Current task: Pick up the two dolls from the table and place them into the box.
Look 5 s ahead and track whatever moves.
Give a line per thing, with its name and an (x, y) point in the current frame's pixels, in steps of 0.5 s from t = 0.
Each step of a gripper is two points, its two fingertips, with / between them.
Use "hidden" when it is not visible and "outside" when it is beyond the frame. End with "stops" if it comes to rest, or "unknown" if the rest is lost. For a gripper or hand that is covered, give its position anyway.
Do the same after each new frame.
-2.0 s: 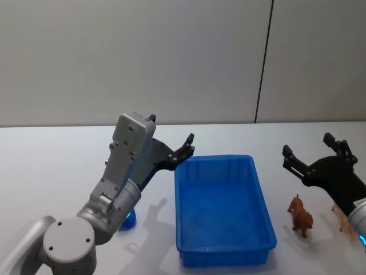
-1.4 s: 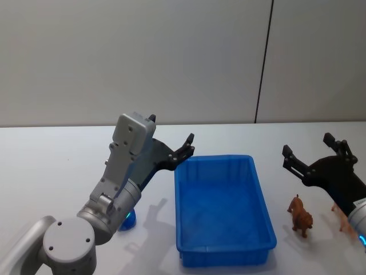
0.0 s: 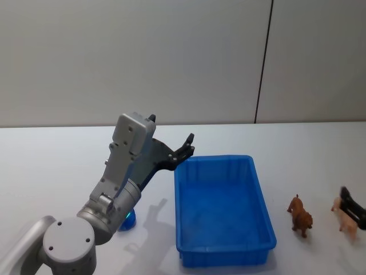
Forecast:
pink toy pig: (345, 215) (345, 215) (345, 215) (345, 213) (345, 210) (342, 209) (342, 194) (342, 168) (329, 148) (298, 146) (261, 158)
robot's right gripper: (343, 192)/outside (359, 212)/outside (338, 216)/outside (321, 218)/(356, 213) (322, 220)/(348, 218) (324, 221)/(346, 219) (331, 205)/(346, 204) (338, 173)/(352, 172) (324, 151)/(338, 148) (292, 154)/(305, 149) (256, 171)/(268, 164)

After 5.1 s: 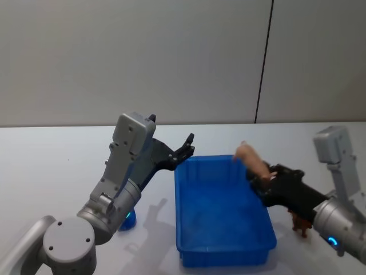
pink toy pig: (253, 162) (234, 231) (232, 243) stops
robot's right gripper: (248, 175)/(260, 169) (211, 205)/(230, 189) (200, 215)/(224, 192) (222, 193)/(249, 171) (260, 181)/(292, 164) (311, 202)/(347, 191) (326, 232)/(363, 222) (319, 238)/(355, 227) (304, 233)/(338, 221) (292, 230)/(325, 218) (284, 227)/(316, 215)

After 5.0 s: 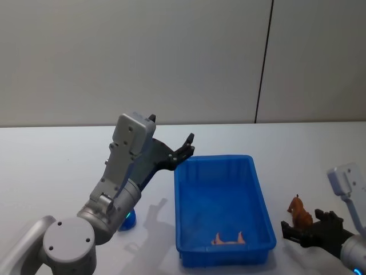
brown toy lion: (300, 216) (299, 215) (297, 214) (302, 191) (284, 163) (252, 193) (220, 224) (216, 222) stops
robot's right gripper: (284, 227)/(316, 215) (287, 223)/(307, 215) (290, 221)/(304, 215) (293, 198)/(308, 192) (275, 174)/(290, 166) (242, 168)/(255, 158) (201, 177)/(224, 155) (196, 180)/(222, 154) (231, 175)/(259, 153) (273, 161)/(305, 145) (311, 153)/(348, 142)

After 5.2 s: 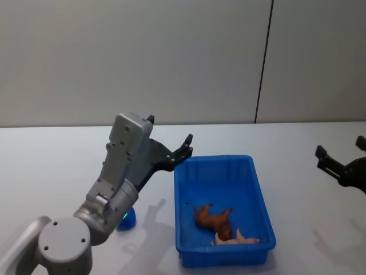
small blue toy: (125, 218) (125, 218) (125, 218) (125, 218) (125, 218) (125, 218) (123, 217) (121, 216) (120, 204) (129, 176) (150, 147)
robot's left gripper: (153, 116)/(189, 135) (127, 135)/(164, 152) (109, 173)/(145, 188) (110, 197)/(143, 211) (111, 199)/(142, 213) (109, 203)/(139, 216) (109, 202)/(138, 214) (115, 204)/(132, 210) (117, 197)/(131, 202) (124, 163)/(136, 167) (152, 136)/(161, 140)
robot's right gripper: (319, 152)/(357, 142) (328, 151)/outside (331, 151)/outside stops

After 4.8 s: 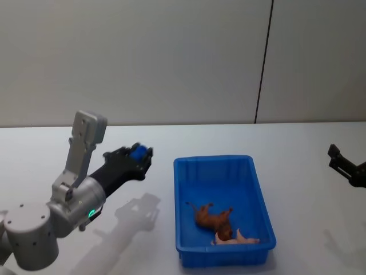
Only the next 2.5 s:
small blue toy: (138, 155) (168, 143) (197, 146) (217, 158) (224, 173) (231, 188)
robot's left gripper: (139, 144)/(149, 148) (172, 130)/(180, 134) (205, 136)/(212, 140) (225, 142)/(236, 151) (223, 135)/(243, 154) (203, 111)/(229, 131)

